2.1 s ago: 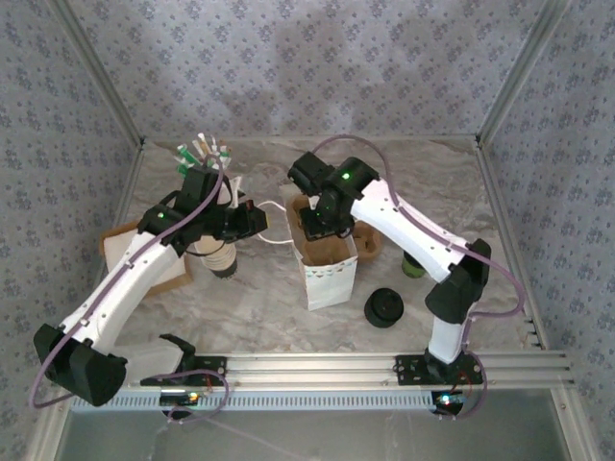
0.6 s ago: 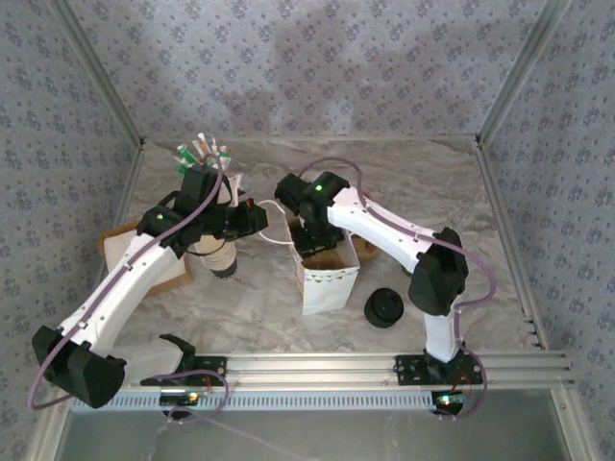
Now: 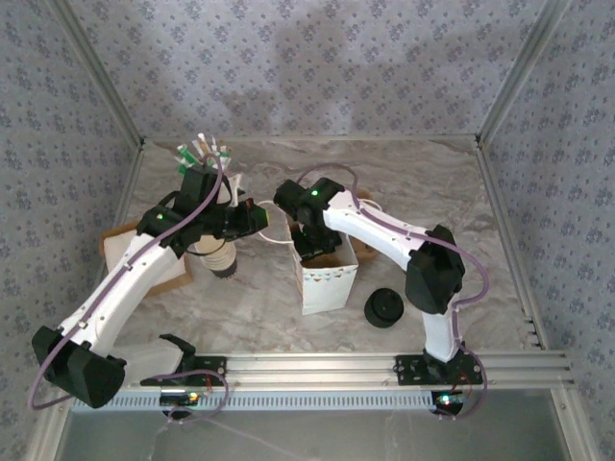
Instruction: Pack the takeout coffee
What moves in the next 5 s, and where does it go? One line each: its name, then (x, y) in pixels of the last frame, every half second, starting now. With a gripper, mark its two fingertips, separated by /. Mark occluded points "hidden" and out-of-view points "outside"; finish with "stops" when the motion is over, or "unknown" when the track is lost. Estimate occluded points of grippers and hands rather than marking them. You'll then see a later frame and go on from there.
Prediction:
white patterned paper bag: (322, 255) (319, 255) (321, 251) (318, 250) (315, 248) (309, 245) (301, 239) (293, 235) (284, 230) stops
brown pulp cup carrier: (317, 252) (315, 253) (316, 252) (313, 252) (308, 253) (304, 253) (301, 253) (296, 251) (288, 249) stops
robot's left gripper: (268, 221)/(269, 221) (268, 221)/(268, 221) (268, 221)/(268, 221) (265, 221)/(266, 220) (263, 222)/(263, 222) (257, 219)/(258, 219) (248, 219)/(249, 219) (240, 215)/(241, 214) (235, 212)/(241, 209) (214, 221)/(242, 210) (195, 244)/(227, 232)
robot's right gripper: (310, 258)/(321, 255) (307, 259)/(321, 254) (306, 260)/(326, 252) (301, 251)/(325, 244) (293, 240)/(323, 232) (287, 226)/(324, 218) (311, 217)/(349, 209) (341, 221)/(379, 218) (356, 221)/(393, 221) (369, 228)/(407, 229) (400, 230)/(440, 239)

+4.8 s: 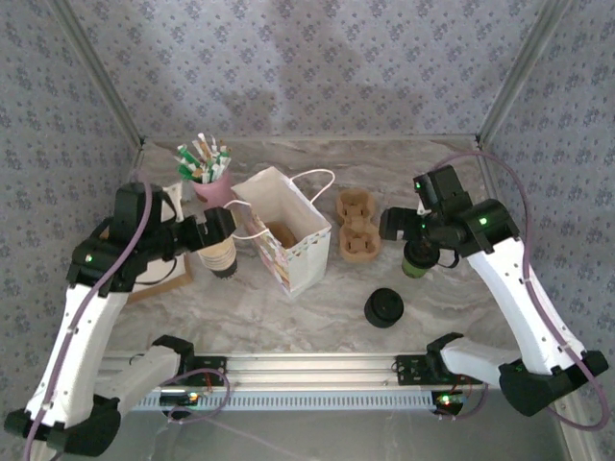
robot's left gripper: (200, 233)/(232, 221) (209, 254)/(239, 247) (219, 259)/(249, 258) (219, 258)/(249, 259) (223, 258)/(255, 259) stops
robot's right gripper: (388, 227)/(429, 233) (408, 243)/(448, 251) (409, 253)/(443, 260) (409, 246)/(443, 251) (410, 246)/(443, 252) (408, 248)/(439, 253) (406, 249)/(437, 253) (406, 247)/(438, 251) (408, 246)/(439, 251) (406, 248)/(437, 252) (405, 249)/(434, 252)

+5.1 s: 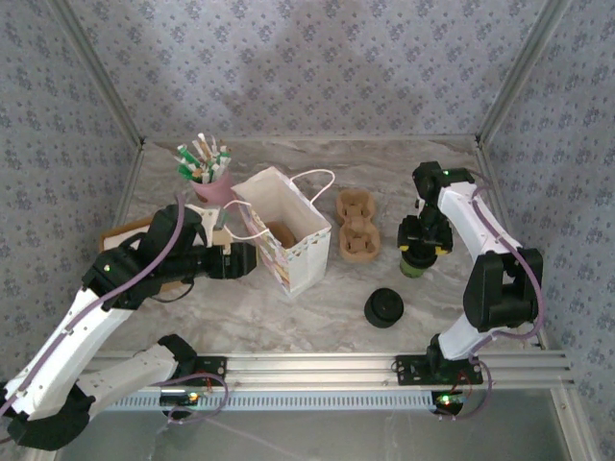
white patterned paper bag: (284, 230) (284, 230) (284, 230) (284, 230) (284, 230) (285, 231) (291, 236) (296, 241) (302, 246) (312, 253) (312, 253)
brown pulp cup carrier: (288, 249) (288, 249) (288, 249) (288, 249) (288, 249) (289, 249) (293, 253) (297, 256) (303, 261) (310, 267) (310, 267)
green coffee cup with black lid: (418, 257) (417, 254) (413, 220) (381, 203) (342, 209) (311, 214) (310, 215) (309, 216) (309, 220) (312, 231) (315, 240)
robot's left gripper: (224, 254)/(254, 255) (217, 250)/(249, 249) (197, 218)/(233, 212) (208, 191)/(240, 183) (224, 175)/(251, 165) (240, 174)/(263, 164) (254, 190)/(275, 181) (264, 197)/(286, 190) (279, 197)/(299, 192) (293, 200)/(311, 197) (263, 192)/(283, 185)
robot's right gripper: (406, 249)/(434, 252) (407, 247)/(432, 249) (407, 217)/(434, 218) (384, 206)/(410, 202) (340, 213)/(365, 204) (314, 217)/(338, 206) (309, 220)/(333, 209) (308, 220)/(332, 208) (306, 219)/(330, 208) (308, 236)/(331, 223) (315, 241)/(339, 228)

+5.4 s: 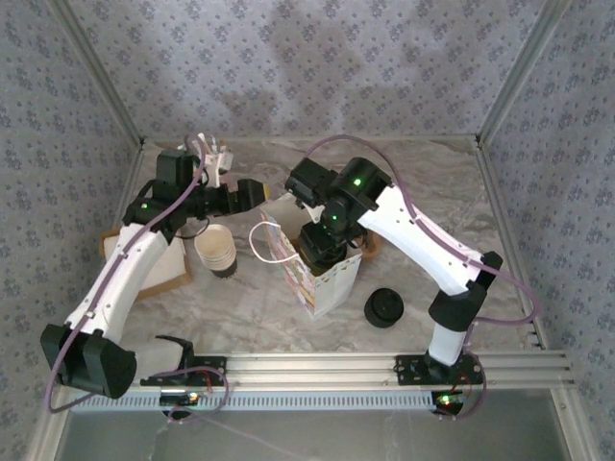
green coffee cup with black lid: (318, 247) (318, 250) (318, 253) (318, 256) (317, 259) (315, 260) (315, 261) (316, 261) (320, 263) stops
robot's left gripper: (246, 200)/(268, 193) (237, 213)/(259, 207) (232, 219)/(254, 212) (241, 231)/(264, 225) (239, 240)/(262, 234) (238, 241)/(260, 235) (238, 241)/(260, 235) (237, 243)/(260, 237) (226, 245)/(251, 240) (230, 248)/(257, 243) (229, 248)/(256, 242)
robot's right gripper: (316, 252)/(338, 239) (316, 260)/(338, 248) (314, 265)/(336, 253) (315, 267)/(336, 254) (314, 269)/(335, 256) (310, 270)/(330, 257) (313, 271)/(333, 258) (314, 272)/(335, 258) (317, 274)/(338, 260) (322, 277)/(342, 264) (321, 280)/(341, 267)

